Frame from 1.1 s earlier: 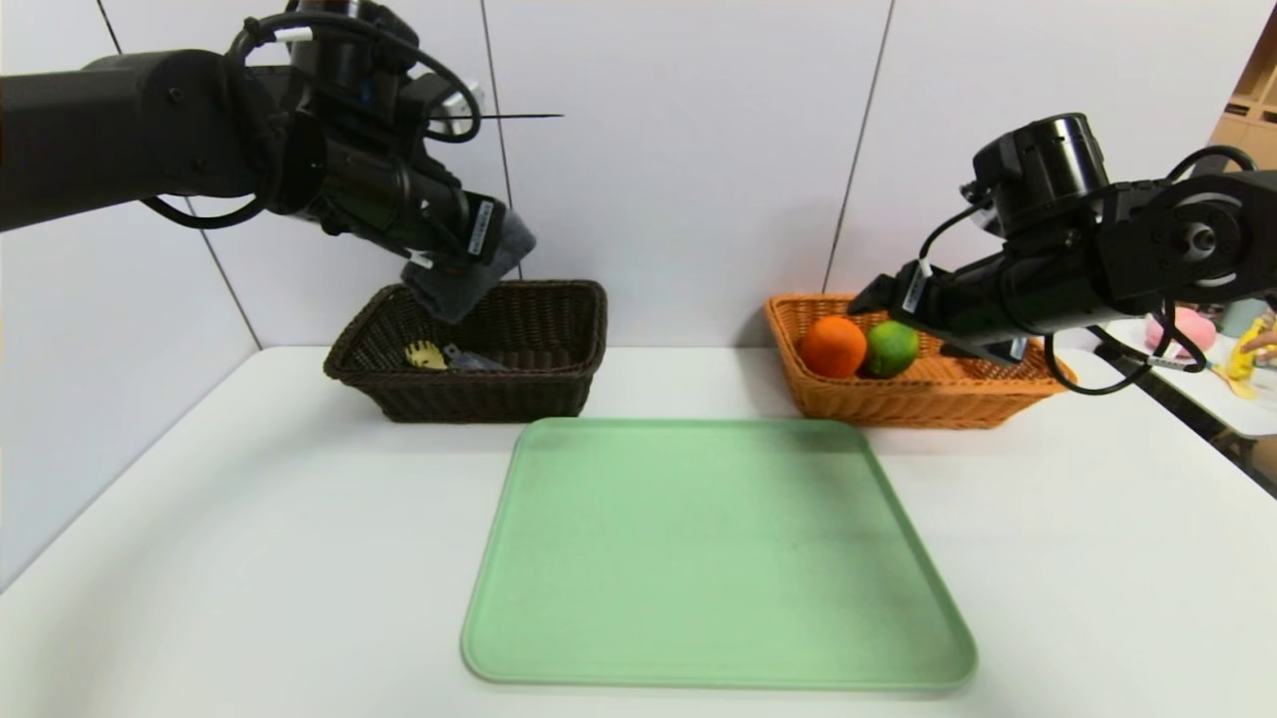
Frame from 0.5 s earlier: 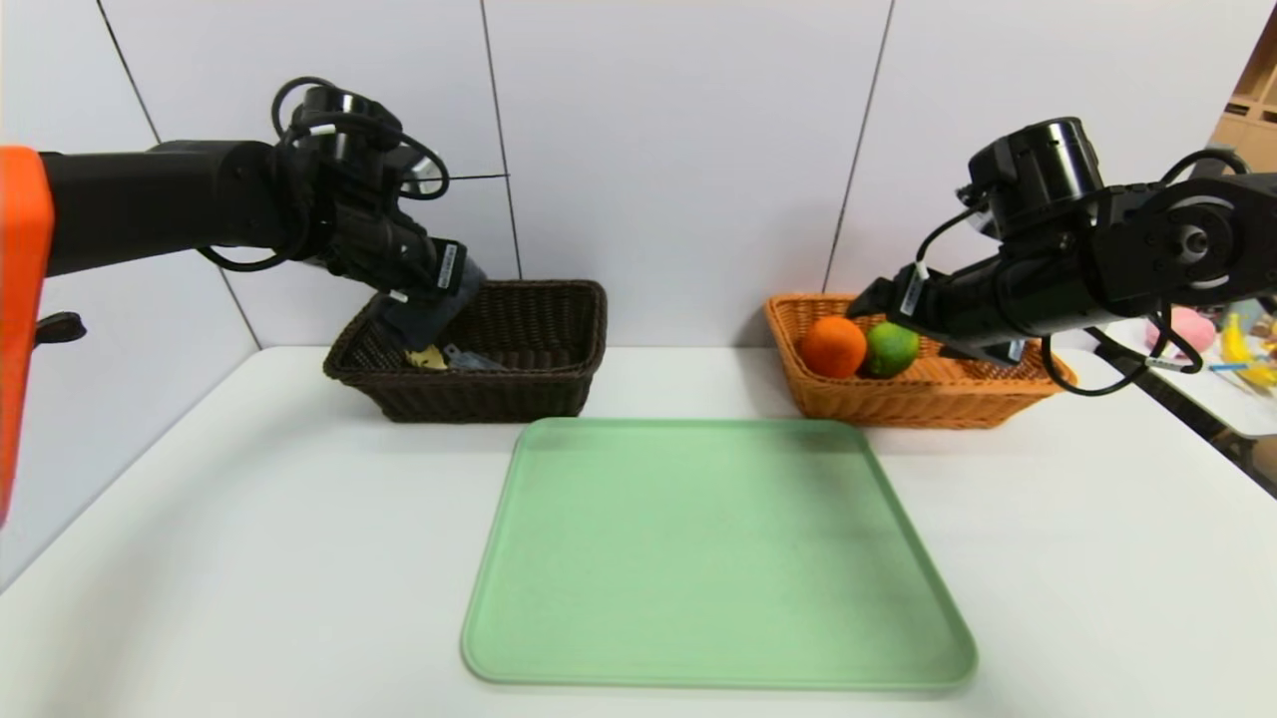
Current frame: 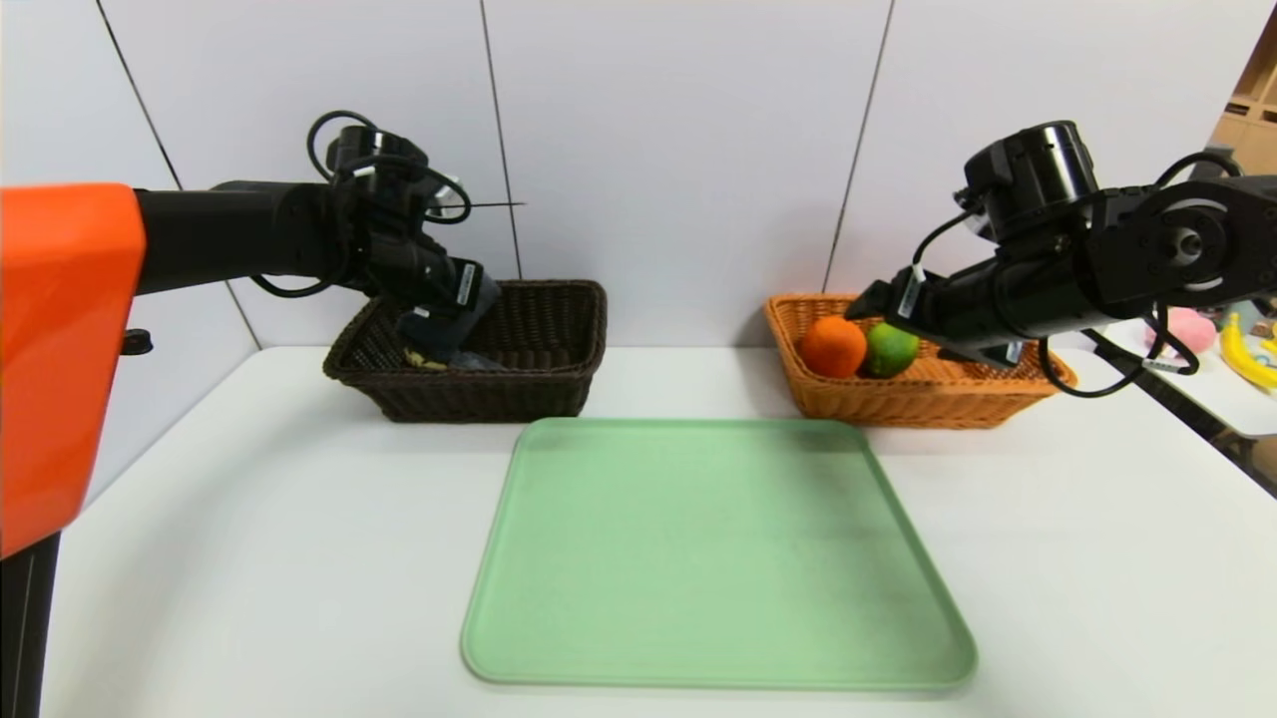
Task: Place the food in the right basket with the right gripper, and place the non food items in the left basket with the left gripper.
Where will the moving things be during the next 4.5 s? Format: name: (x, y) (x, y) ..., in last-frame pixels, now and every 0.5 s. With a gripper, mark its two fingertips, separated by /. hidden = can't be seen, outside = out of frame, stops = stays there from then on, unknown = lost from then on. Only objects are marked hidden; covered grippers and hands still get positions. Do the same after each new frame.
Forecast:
rolled dark grey towel: (447, 317) (471, 338) stops
robot's left gripper: (462, 290)/(469, 292) (439, 279)/(487, 287) (391, 207)/(476, 206) (84, 336)/(229, 331) outside outside outside outside outside outside
robot's right gripper: (863, 308)/(951, 341) (863, 309)/(951, 342) (879, 317)/(973, 342) (999, 467)/(1118, 449) (1224, 503)/outside (537, 112)/outside outside outside outside outside

